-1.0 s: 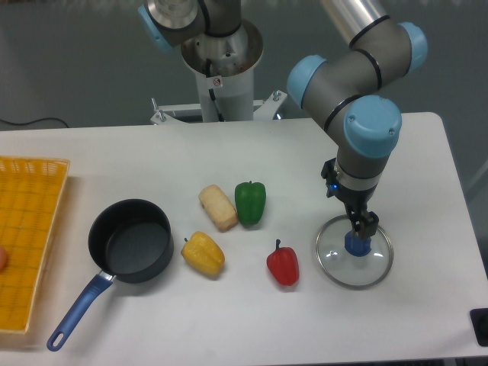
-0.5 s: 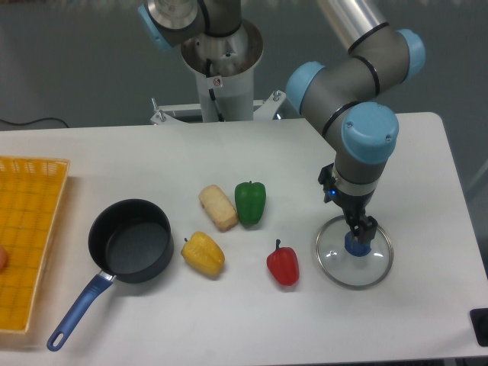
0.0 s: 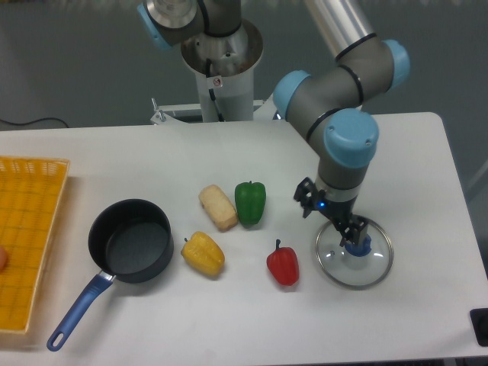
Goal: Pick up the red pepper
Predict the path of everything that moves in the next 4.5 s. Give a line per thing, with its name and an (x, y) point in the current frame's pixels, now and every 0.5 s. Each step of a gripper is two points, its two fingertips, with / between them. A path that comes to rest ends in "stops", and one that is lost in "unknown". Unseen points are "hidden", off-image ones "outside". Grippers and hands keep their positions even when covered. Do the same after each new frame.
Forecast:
red pepper: (283, 266) (283, 266) (283, 266) (283, 266) (283, 266) (283, 266) (285, 266) (287, 264) (289, 257) (290, 253)
gripper: (342, 242)/(306, 217) (330, 241)/(287, 235) (324, 245)/(282, 248) (313, 256)/(272, 262) (311, 262)/(271, 270) (305, 264)/(266, 273) (299, 267)/(271, 273) (302, 266)/(275, 271) (307, 263)/(278, 266) (309, 256)/(280, 250)

